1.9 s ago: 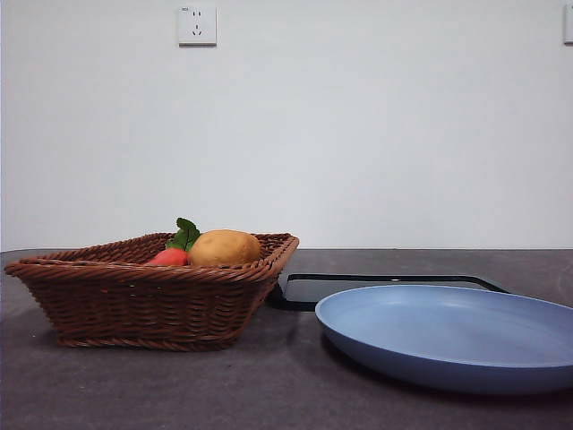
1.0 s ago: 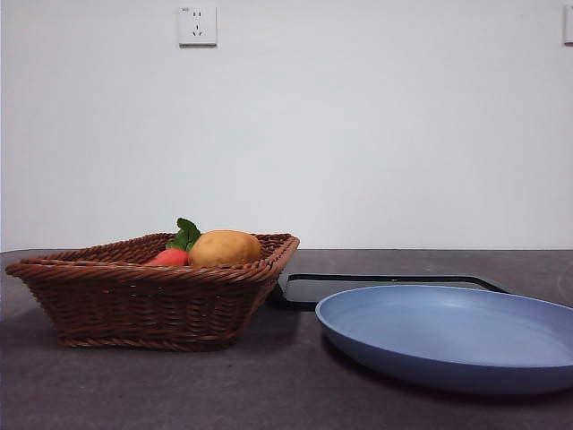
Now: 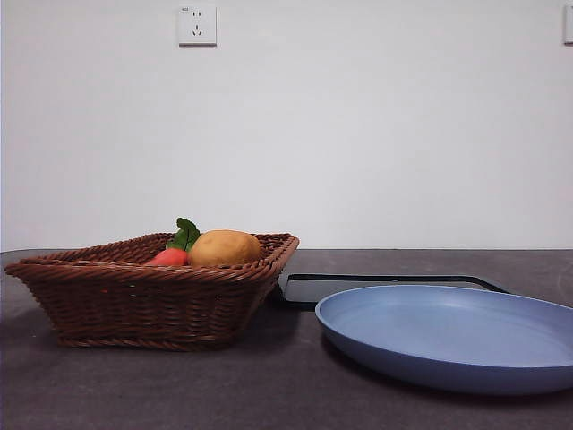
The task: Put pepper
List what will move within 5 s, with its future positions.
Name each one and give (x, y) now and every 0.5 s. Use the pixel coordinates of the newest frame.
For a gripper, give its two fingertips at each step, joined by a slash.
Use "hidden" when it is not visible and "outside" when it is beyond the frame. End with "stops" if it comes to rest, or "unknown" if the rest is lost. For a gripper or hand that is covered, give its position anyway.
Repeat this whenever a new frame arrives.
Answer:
blue plate: (460, 339) (460, 339) (459, 335) (451, 320) (478, 154) (474, 112) (473, 103) (473, 103) (473, 106) (460, 130) (391, 201)
green pepper: hidden hidden hidden hidden hidden hidden hidden hidden hidden (211, 188) (277, 181)
left gripper: outside outside outside outside (107, 142)/(149, 125) (145, 257)/(182, 255) (160, 293)/(190, 296) (152, 307)/(185, 311) (165, 292)/(183, 297) (187, 206)/(208, 213) (251, 207)/(275, 213)
right gripper: outside (526, 202)/(571, 205) (522, 305)/(569, 312) (539, 289)/(550, 295) outside outside outside outside outside outside (459, 220)/(469, 223)

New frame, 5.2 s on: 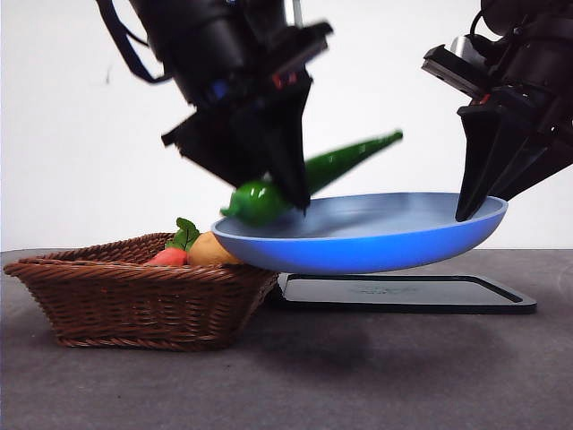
blue plate: (360, 233) (329, 225) (331, 220) (412, 215) (411, 260) (409, 278) stops
green pepper: (306, 178) (314, 200) (295, 202) (391, 204) (400, 252) (399, 269) stops
left gripper: (279, 208)/(305, 212) (273, 225)/(301, 230) (255, 187)/(297, 188) (244, 9)/(251, 7) outside outside outside outside outside outside outside
right gripper: (459, 220)/(469, 223) (435, 210)/(445, 214) (438, 205)/(447, 209) (497, 208)/(505, 214) (483, 259)/(492, 265) (494, 255)/(509, 261) outside outside outside outside outside

